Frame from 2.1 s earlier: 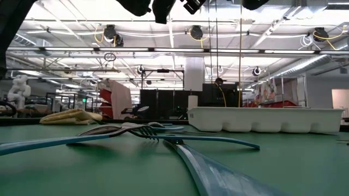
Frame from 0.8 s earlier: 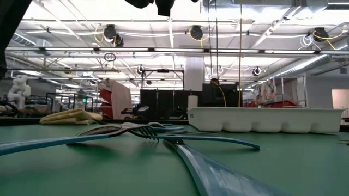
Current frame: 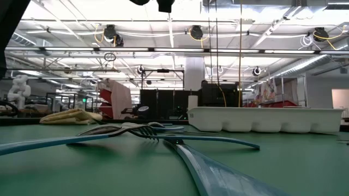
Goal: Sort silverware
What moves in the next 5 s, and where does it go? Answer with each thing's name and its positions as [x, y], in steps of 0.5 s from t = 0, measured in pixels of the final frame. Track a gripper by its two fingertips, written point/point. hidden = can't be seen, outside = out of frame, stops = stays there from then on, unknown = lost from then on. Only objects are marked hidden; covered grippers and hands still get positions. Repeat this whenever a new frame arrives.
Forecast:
blue-handled fork: hidden hidden hidden hidden hidden hidden [215, 14] [214, 23] [213, 22] [213, 22] [217, 34]
robot's left gripper: outside outside outside outside outside [219, 4]/[219, 4] [215, 26]/[215, 26] [212, 32]/[212, 32] [212, 32]/[212, 32] [212, 30]/[212, 29] [193, 55]/[195, 50]
robot's right gripper: outside outside outside outside outside outside outside [214, 4]/[214, 13] [213, 10]/[214, 14] [213, 12]/[213, 12] [226, 28]/[226, 28]

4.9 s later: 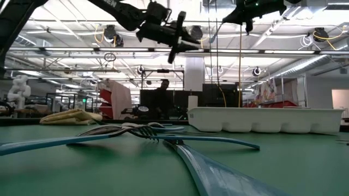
blue-handled fork: [218, 30] [215, 48] [212, 65] [210, 82] [201, 100] [199, 104] [199, 105] [198, 106] hidden hidden hidden
robot's left gripper: [199, 48]/[200, 44] [176, 69]/[178, 64] [172, 59]/[174, 54] [166, 59]/[168, 55] [166, 59]/[168, 55] [165, 60]/[167, 56] [165, 61]/[167, 56] [164, 62]/[166, 57] [160, 67]/[163, 63] [151, 81]/[154, 79] [146, 102]/[149, 99]
robot's right gripper: [223, 21]/[223, 21] [223, 50]/[223, 50] [214, 59]/[214, 60] [203, 72]/[203, 72] [195, 98]/[195, 98] [195, 101]/[195, 102] [195, 100]/[196, 105] [195, 100]/[197, 108] [197, 101]/[200, 108] [212, 78]/[215, 84] [225, 59]/[227, 64]

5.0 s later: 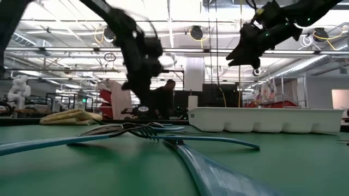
robot's left gripper: [146, 102]/[149, 99] [135, 57]/[138, 56] [122, 40]/[125, 38] [121, 41]/[124, 40] [122, 41]/[125, 39] [122, 41]/[125, 39] [153, 28]/[155, 23] outside outside outside outside
robot's right gripper: [225, 59]/[227, 64] [310, 70]/[306, 82] outside outside outside outside [250, 14]/[250, 14] outside outside outside outside

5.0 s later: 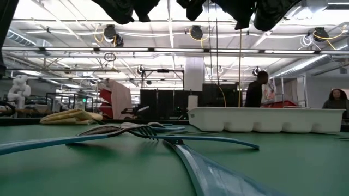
blue-handled fork: hidden hidden hidden hidden hidden hidden [199, 32] [209, 74] [203, 99] hidden hidden
robot's left gripper: outside outside outside outside outside outside [200, 37]/[200, 37] [215, 81]/[215, 81] [207, 96]/[207, 96] [206, 101]/[207, 100] [202, 101]/[205, 98]
robot's right gripper: outside outside outside outside outside [188, 19]/[185, 30] [246, 47]/[247, 55] [261, 33]/[263, 41] [265, 35]/[266, 42] [270, 38]/[271, 46] [270, 38]/[271, 46]

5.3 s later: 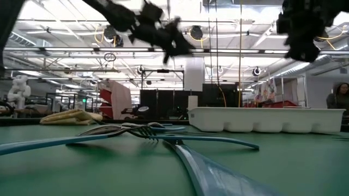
blue-handled fork: [75, 139] [75, 139] [75, 139] [75, 139] [75, 139] [75, 140] [74, 142] [73, 132] [100, 49] hidden hidden
blue-handled spoon: [168, 137] [168, 137] [168, 137] [168, 137] [168, 137] [169, 136] [171, 136] [178, 137] stops
robot's left gripper: [194, 53]/[196, 49] [149, 13]/[150, 8] [133, 15]/[134, 11] [127, 13]/[129, 9] [117, 22]/[119, 18] [115, 23]/[117, 19] [115, 24]/[117, 20] [113, 26]/[115, 21] [114, 24]/[117, 18] [125, 9]/[126, 0] outside
robot's right gripper: [284, 46]/[284, 57] [266, 46]/[262, 59] [206, 64]/[197, 73] [160, 73]/[144, 78] [125, 105]/[106, 102] [112, 112]/[92, 105] [108, 153]/[93, 145] [98, 134]/[98, 134] [106, 33]/[106, 33] outside outside

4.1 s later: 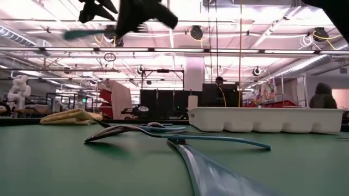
robot's left gripper: [115, 21]/[118, 15] [131, 2]/outside outside outside outside outside outside outside outside outside outside
robot's right gripper: [120, 32]/[120, 32] outside outside outside outside outside outside outside outside outside outside

